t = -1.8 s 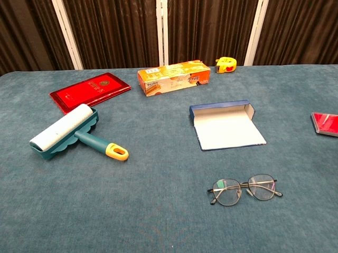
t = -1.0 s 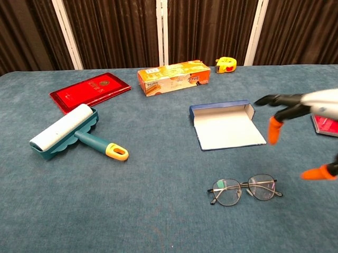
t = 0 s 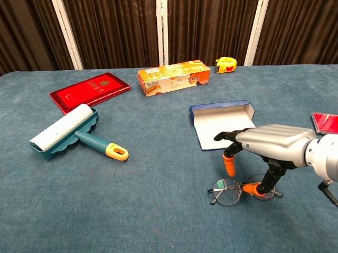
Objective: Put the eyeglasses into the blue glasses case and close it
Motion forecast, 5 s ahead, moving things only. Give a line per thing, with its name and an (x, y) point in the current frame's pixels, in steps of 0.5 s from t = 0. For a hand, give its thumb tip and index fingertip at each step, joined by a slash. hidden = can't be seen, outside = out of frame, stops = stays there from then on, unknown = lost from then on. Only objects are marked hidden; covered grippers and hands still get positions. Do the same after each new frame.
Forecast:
thin-framed eyeglasses: (245, 190) (245, 190) (245, 189) (244, 179) (237, 150) (243, 124) (240, 110) (230, 115) (226, 119) stops
five-fingered robot hand: (244, 188)/(232, 176) (249, 194)/(239, 182) (249, 192)/(245, 187) (246, 182)/(245, 178) (237, 152)/(236, 149) (240, 125)/(240, 122) (237, 110)/(238, 108) (228, 113)/(225, 103) (224, 118)/(214, 89) (220, 126)/(206, 85) (213, 124)/(200, 83)

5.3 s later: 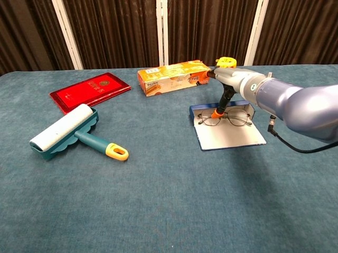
five-fingered robot hand: (212, 116)/(203, 76) (208, 121)/(196, 81) (223, 122)/(209, 83) (226, 115)/(216, 77) (228, 118)/(213, 77) (241, 136)/(215, 92) (242, 147)/(215, 106) (239, 149)/(213, 111) (238, 149)/(213, 113) (237, 150)/(215, 119) (237, 149)/(218, 124)

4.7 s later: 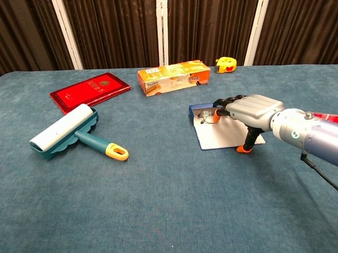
thin-framed eyeglasses: (223, 114) (222, 113) (221, 111) (220, 109) (220, 112) (225, 129) (228, 146) hidden hidden hidden hidden
blue glasses case: (226, 124) (225, 124) (222, 118) (220, 112) (221, 115) (227, 129) (231, 145) (229, 153) (228, 155) stops
five-fingered robot hand: (237, 150)/(216, 122) (237, 148)/(219, 125) (234, 137)/(220, 123) (230, 125)/(220, 119) (228, 122)/(221, 116) (237, 127)/(231, 123) (244, 136)/(235, 134) (240, 141)/(229, 139) (234, 142)/(215, 134) (239, 148)/(196, 108) (252, 163)/(202, 123)

